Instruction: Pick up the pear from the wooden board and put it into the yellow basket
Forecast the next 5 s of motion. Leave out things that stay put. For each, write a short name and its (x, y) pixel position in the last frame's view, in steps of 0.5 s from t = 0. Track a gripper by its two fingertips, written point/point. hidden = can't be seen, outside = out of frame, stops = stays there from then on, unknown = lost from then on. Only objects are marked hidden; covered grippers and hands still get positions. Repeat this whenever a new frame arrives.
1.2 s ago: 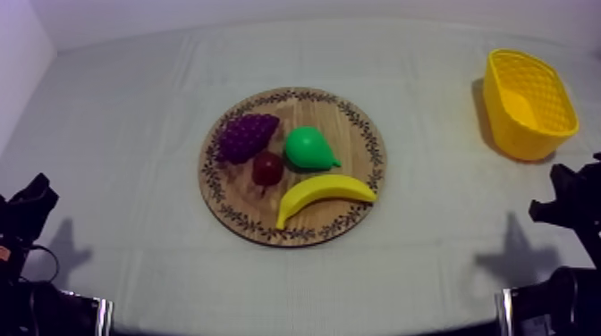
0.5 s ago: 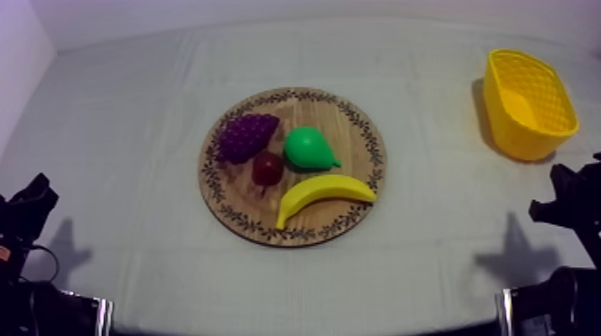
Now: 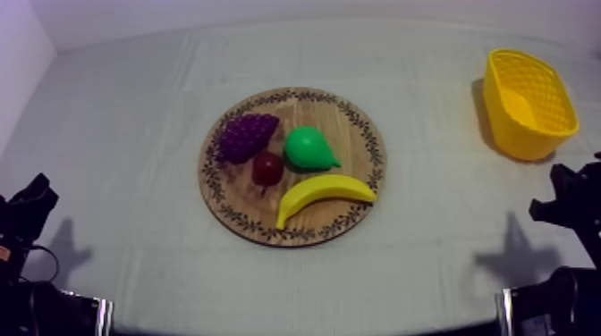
green toy pear: (310, 149) (310, 149) (310, 149) (310, 149) (310, 149) (310, 149) (310, 149) (310, 150) (312, 148) (318, 134) (346, 102)
robot's right gripper: (556, 167)/(556, 167) (557, 162)/(557, 162) (579, 84)/(579, 84) outside (379, 107)/(399, 75) (364, 112)/(404, 70) (333, 133)/(370, 90) (303, 151)/(336, 110) (292, 169)/(322, 128) (293, 173)/(318, 140) (313, 128)/(339, 104)

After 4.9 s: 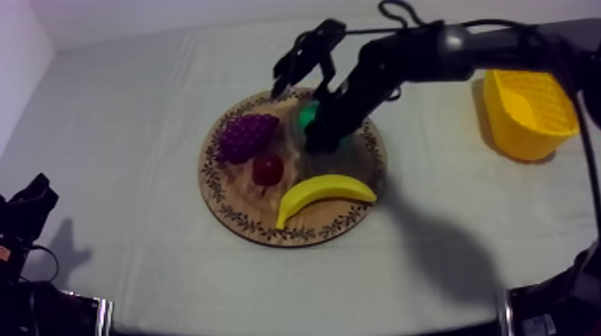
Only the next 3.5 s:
green toy pear: (323, 124) (439, 13) (556, 59) (545, 96) (535, 103) (526, 103) (520, 102) (520, 102)
robot's right gripper: (306, 147)/(330, 121) (408, 20)/(445, 9) (524, 57)/(559, 64) (512, 99)/(547, 106) (516, 97)/(558, 108) (532, 87)/(542, 88) (553, 127)/(554, 127) (558, 156)/(559, 156)

